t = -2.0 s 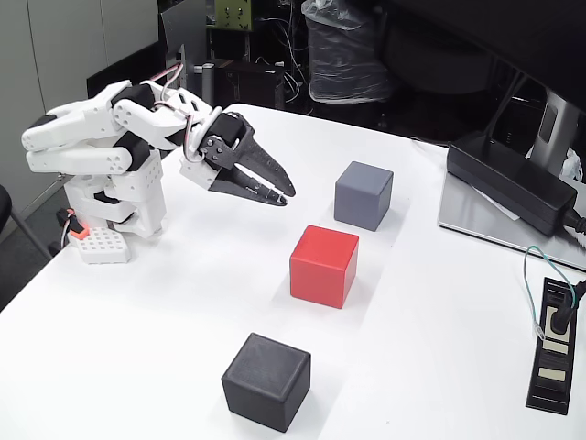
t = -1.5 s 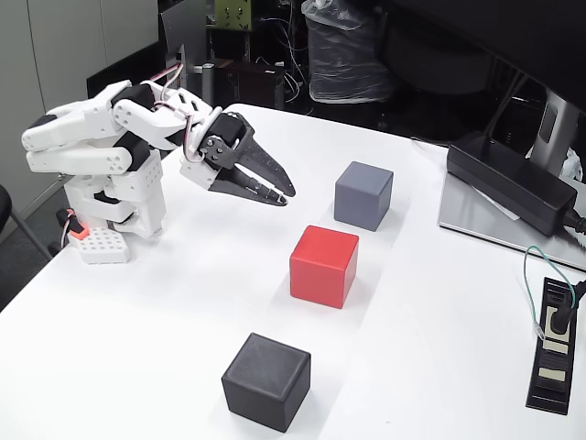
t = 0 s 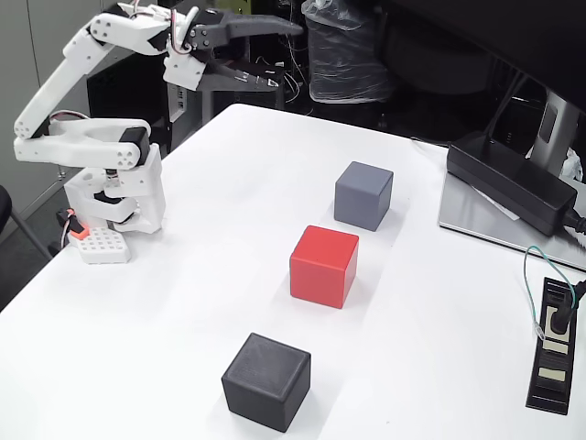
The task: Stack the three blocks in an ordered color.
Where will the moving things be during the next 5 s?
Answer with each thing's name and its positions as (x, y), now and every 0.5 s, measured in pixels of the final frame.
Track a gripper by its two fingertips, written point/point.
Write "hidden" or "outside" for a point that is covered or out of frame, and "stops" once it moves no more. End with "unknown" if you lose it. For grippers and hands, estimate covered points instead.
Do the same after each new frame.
gray cube: (363, 195) (363, 195) (363, 195) (363, 195) (363, 195) (363, 193) (361, 184) (367, 150) (365, 161) (336, 210) (319, 224)
gripper: (281, 91)/(307, 42) (317, 101)/(365, 84) (322, 151)/(372, 154) (339, 165)/(388, 170) (339, 181)/(387, 188) (346, 186)/(391, 191) (349, 184)/(388, 188) (342, 122)/(385, 120) (355, 147)/(405, 141) (317, 192)/(369, 195) (301, 204)/(351, 213)

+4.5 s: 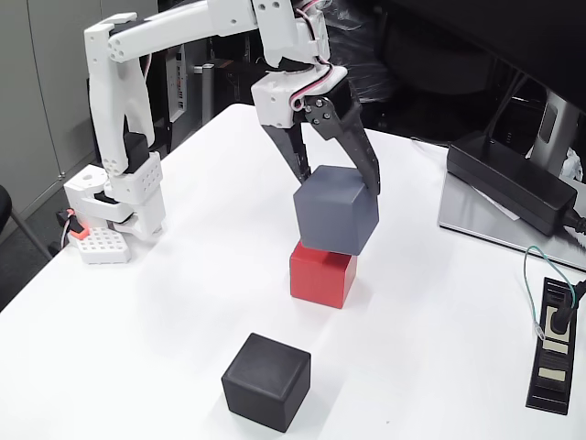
gray cube: (336, 210) (319, 224) (316, 225) (329, 217) stops
black cube: (266, 381) (266, 381) (266, 381) (266, 381) (266, 381) (266, 381) (266, 381) (266, 381) (266, 381) (272, 371) (282, 353)
gripper: (317, 192)/(369, 195) (301, 204)/(351, 213) (298, 206)/(348, 216) (303, 194)/(362, 202) (303, 191)/(376, 199) (305, 155)/(379, 147) (235, 144)/(308, 107) (182, 268)/(259, 291) (210, 337)/(287, 368) (224, 374)/(300, 409) (236, 381)/(291, 405)

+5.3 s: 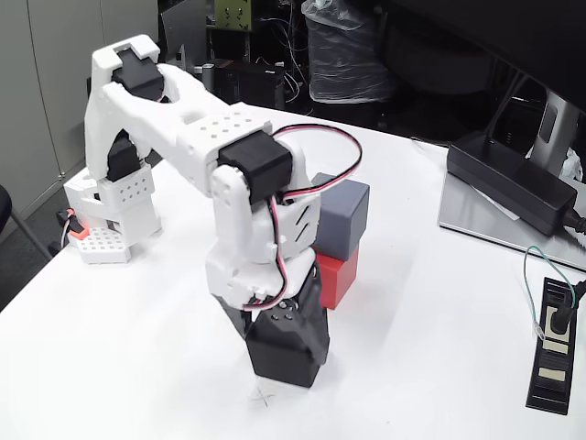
black cube: (287, 342) (310, 298) (323, 221) (324, 111) (337, 86) (330, 143) (321, 158) (320, 159) (323, 163) stops
gripper: (256, 351)/(311, 368) (288, 306)/(350, 313) (290, 240)/(361, 227) (288, 112)/(351, 67) (324, 93)/(378, 55) (306, 150)/(362, 136) (292, 169)/(348, 161) (292, 169)/(348, 161) (291, 165)/(370, 154) (272, 136)/(350, 106) (223, 54)/(249, 10)

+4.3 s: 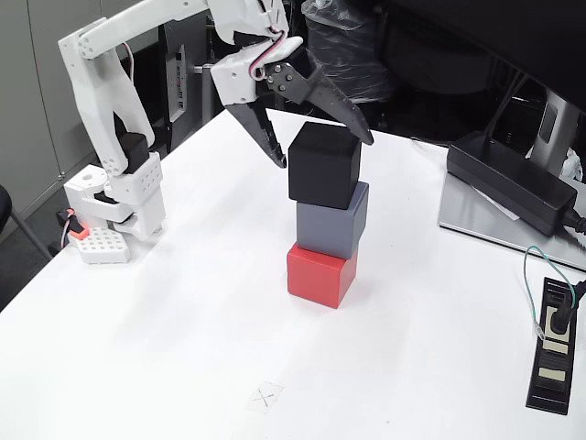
gripper: (288, 165)/(369, 153) (234, 68)/(286, 2) (207, 37)/(208, 36) (199, 29)/(199, 26) (251, 166)/(253, 164) (265, 219)/(265, 219) (265, 232)/(265, 232) (280, 218)/(280, 218) stops

